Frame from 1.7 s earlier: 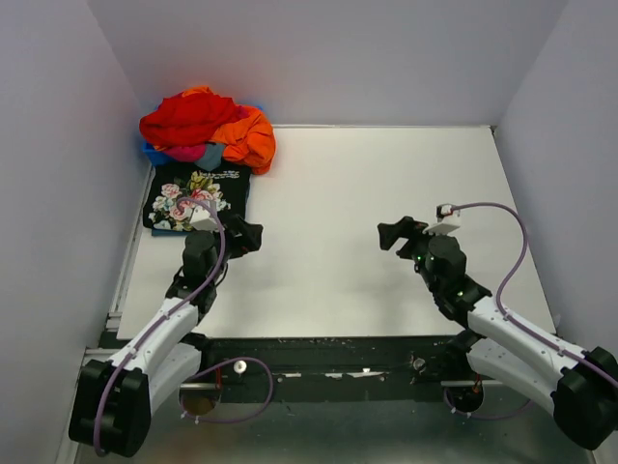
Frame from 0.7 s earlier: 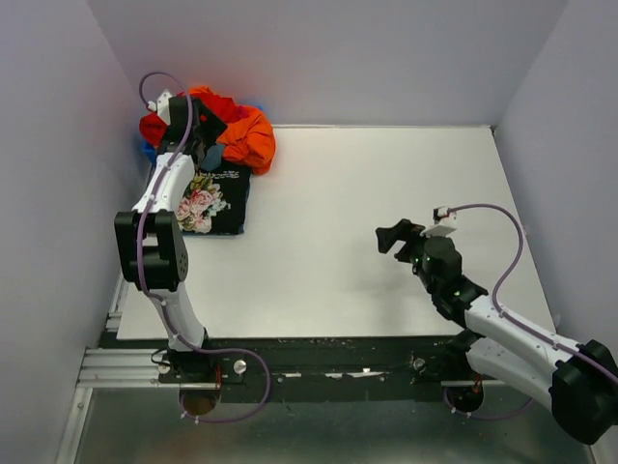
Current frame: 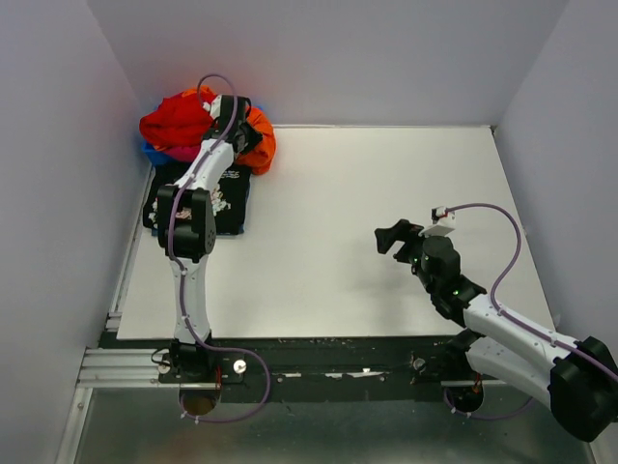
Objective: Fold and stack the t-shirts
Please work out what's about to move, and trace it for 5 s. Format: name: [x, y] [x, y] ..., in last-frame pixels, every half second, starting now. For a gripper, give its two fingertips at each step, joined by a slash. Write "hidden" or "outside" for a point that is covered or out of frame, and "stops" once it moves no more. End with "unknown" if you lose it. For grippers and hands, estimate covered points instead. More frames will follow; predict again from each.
orange t-shirt: [249, 138] [285, 127] [321, 115] [342, 153] [340, 243] stops
robot's left gripper: [255, 143]/[259, 140] [248, 115]/[248, 115] [276, 36]/[276, 36] [346, 76]/[346, 76] [271, 212]/[295, 204] [295, 230]/[315, 233] [311, 238]/[322, 241] [312, 232]/[312, 232] [304, 235]/[323, 245] [312, 251]/[314, 252] [309, 223]/[309, 223]
robot's right gripper: [378, 229]/[404, 235] [378, 229]/[404, 235] [378, 229]/[404, 235] [386, 226]/[412, 233] [388, 227]/[413, 234] [390, 255]/[407, 262] [392, 261]/[410, 268] [389, 267]/[405, 274] [386, 267]/[400, 273] [387, 266]/[399, 271] [386, 269]/[386, 269]

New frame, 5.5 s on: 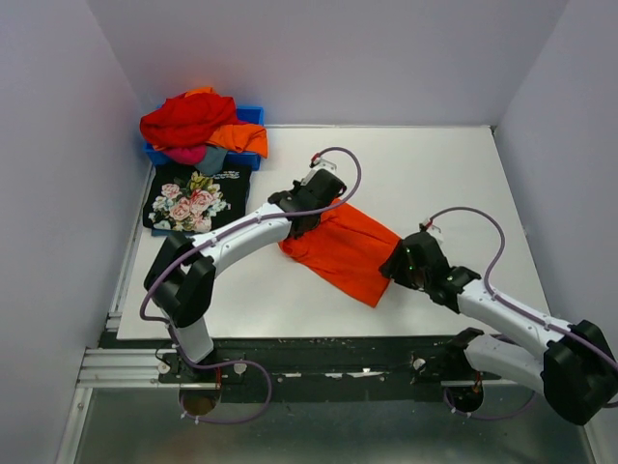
orange t-shirt: [343, 244] [340, 233] [339, 211] [344, 208] [355, 249] [355, 249] [355, 249] [355, 249] [351, 249] [345, 252] [343, 253]
robot's left gripper: [295, 210]/[295, 210] [278, 201]/[278, 201] [244, 151]/[244, 151] [230, 183]/[230, 183] [243, 209]/[272, 207] [285, 227]/[313, 233] [308, 243]/[308, 243] [291, 243]/[291, 243] [265, 244]/[265, 244] [252, 257]/[257, 256] [263, 254]/[289, 256]
robot's right gripper: [381, 268]/[394, 274] [384, 273]/[384, 273] [432, 185]/[432, 185] [466, 198]/[466, 198] [435, 272]/[435, 272] [427, 273]/[427, 273] [426, 271]/[426, 271] stops

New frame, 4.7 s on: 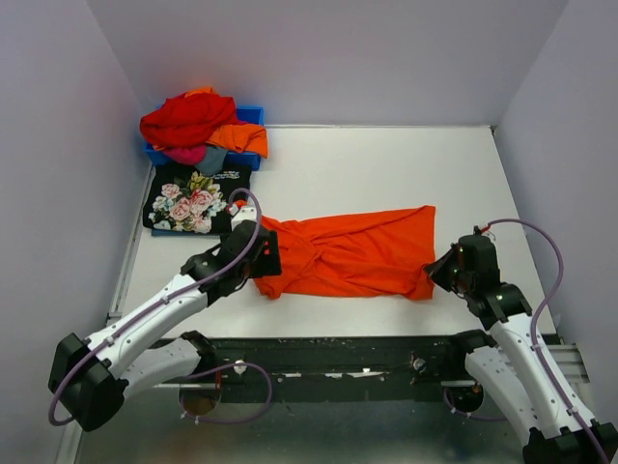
orange t-shirt: [343, 253] [343, 253] [343, 253] [342, 244] [341, 234] [349, 199] [360, 183] [364, 178] [366, 149] [361, 179] [354, 215]
robot's left gripper: [250, 263]/[278, 261] [280, 247]/[303, 250] [299, 245]/[320, 249] [300, 237]/[300, 237] [248, 206]/[248, 206] [206, 80]/[206, 80] [187, 21]/[187, 21] [303, 64]/[303, 64] [292, 58]/[292, 58] [304, 210]/[304, 210] [298, 269]/[308, 272]
robot's right gripper: [428, 268]/[428, 268] [427, 268]/[427, 268] [427, 269]/[427, 269] [426, 268]/[426, 268] [436, 198]/[436, 198] [513, 114]/[513, 114] [570, 115]/[570, 115] [463, 102]/[463, 102] [461, 104]/[461, 104] [457, 222]/[457, 222] [460, 248]/[469, 264]

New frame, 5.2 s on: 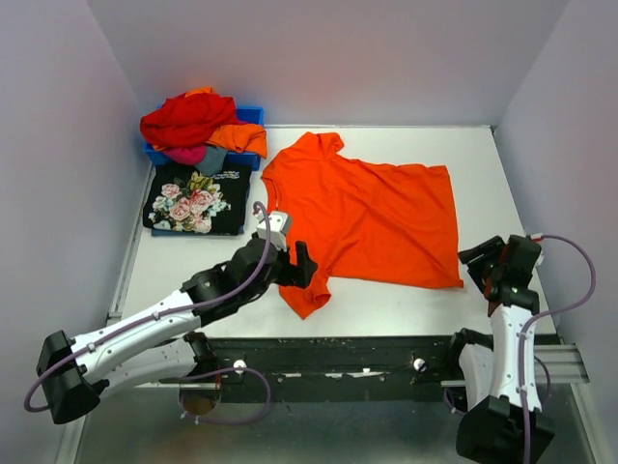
robot's left gripper: [289, 257]/[315, 264] [250, 248]/[268, 243] [256, 243]/[269, 238] [265, 232]/[265, 232] [241, 224]/[241, 224] [236, 220]/[249, 214] [242, 254]/[264, 249] [245, 246]/[269, 245] [250, 249]/[274, 248] [250, 262]/[273, 257] [252, 286]/[272, 278]
robot's right gripper: [461, 254]/[472, 270] [459, 255]/[467, 266] [458, 256]/[464, 264] [457, 255]/[463, 263] [457, 264]/[462, 271] [450, 271]/[454, 278] [452, 265]/[457, 271] [450, 266]/[454, 273] [447, 277]/[451, 284] [450, 270]/[454, 275] [447, 260]/[447, 260]

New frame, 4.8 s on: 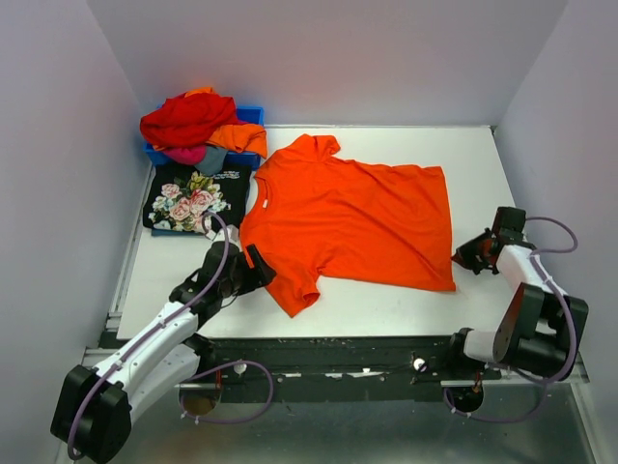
robot's left gripper: [254, 279]/[275, 272] [253, 291]/[271, 281] [257, 288]/[270, 281] [271, 300]/[284, 293] [285, 312]/[297, 305] [293, 304]/[294, 303] [271, 302]/[271, 302] [251, 288]/[251, 288] [249, 278]/[249, 278] [238, 262]/[238, 262] [239, 265]/[239, 265]
robot's right gripper: [454, 258]/[454, 258] [449, 252]/[449, 252] [464, 249]/[464, 249] [469, 247]/[469, 247] [468, 249]/[468, 249] [468, 252]/[468, 252] [457, 266]/[460, 269] [448, 277]/[454, 286] [444, 292]/[446, 294] [449, 285]/[449, 285] [439, 283]/[444, 289]

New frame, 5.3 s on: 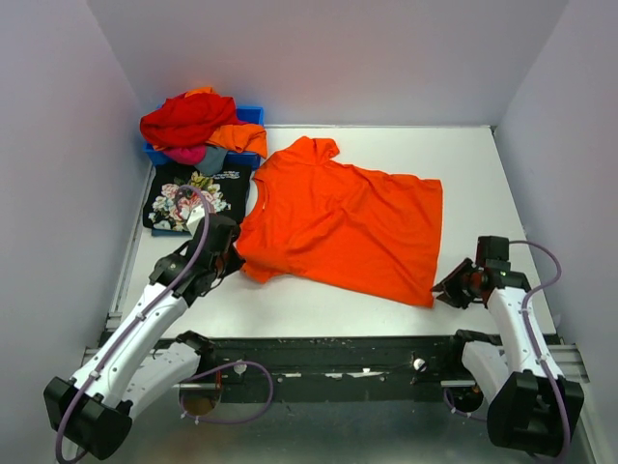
orange t-shirt: [341, 222] [340, 220] [340, 218] [340, 218] [340, 218] [340, 218] [335, 210] [334, 177] [319, 159] [312, 172] [367, 172]
robot's left gripper: [239, 258]/[239, 258] [236, 244]/[236, 244] [234, 234]/[234, 234] [237, 228]/[237, 228] [236, 224]/[236, 224] [236, 224]/[236, 224] [233, 222]/[233, 222] [201, 114]/[201, 114] [151, 81]/[151, 81] [184, 80]/[184, 80] [152, 84]/[152, 84]
robot's right gripper: [433, 290]/[437, 296] [436, 276]/[436, 276] [436, 263]/[438, 266] [435, 276]/[438, 280] [425, 291]/[429, 296] [424, 295]/[424, 295] [432, 265]/[432, 265] [461, 161]/[461, 161] [493, 126]/[493, 126] [488, 124]/[488, 124] [519, 122]/[519, 122]

